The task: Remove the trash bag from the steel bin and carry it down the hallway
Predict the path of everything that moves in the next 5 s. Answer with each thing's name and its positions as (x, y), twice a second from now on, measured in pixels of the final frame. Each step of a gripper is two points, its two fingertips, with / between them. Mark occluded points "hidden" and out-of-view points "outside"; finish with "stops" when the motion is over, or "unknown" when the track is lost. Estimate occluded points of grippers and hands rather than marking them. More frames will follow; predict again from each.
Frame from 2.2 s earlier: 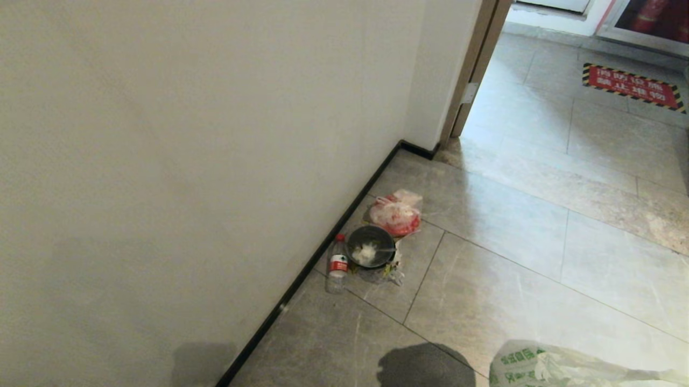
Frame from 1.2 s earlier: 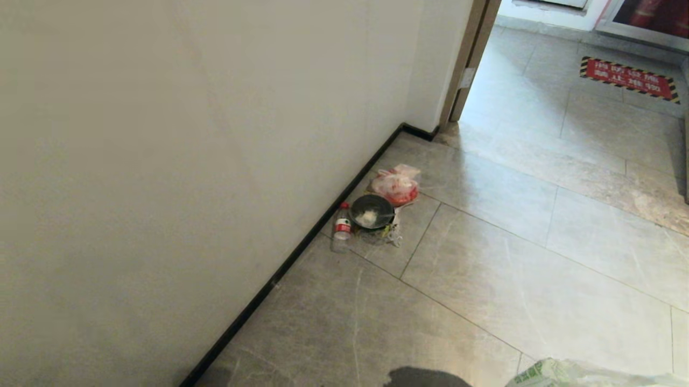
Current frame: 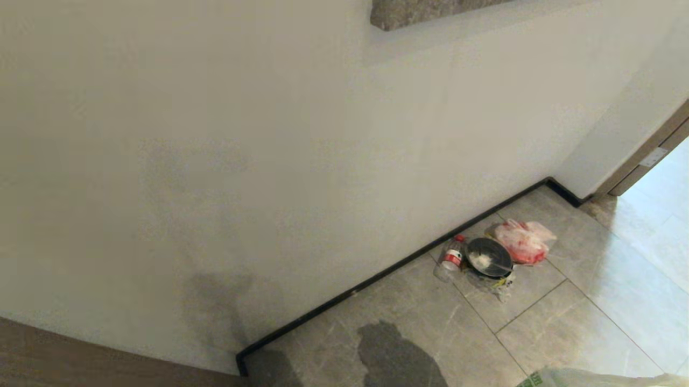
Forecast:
white plastic trash bag with green print: (581, 382) (592, 375) (592, 379) (592, 377) (608, 380) (576, 374) (576, 378) (579, 377) (579, 377) (583, 376) (596, 364)

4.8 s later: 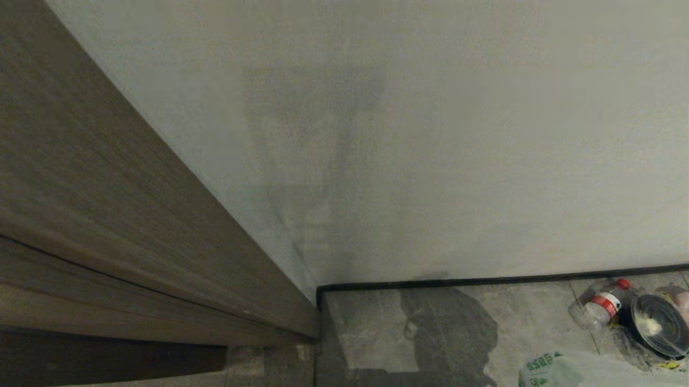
white plastic trash bag with green print: (592, 374) (601, 349) (582, 309) (531, 338) (521, 367) stops
robot's right gripper: outside outside (649, 270)/(651, 270) (582, 283)/(599, 280) (600, 279)/(651, 275) outside outside outside outside outside outside

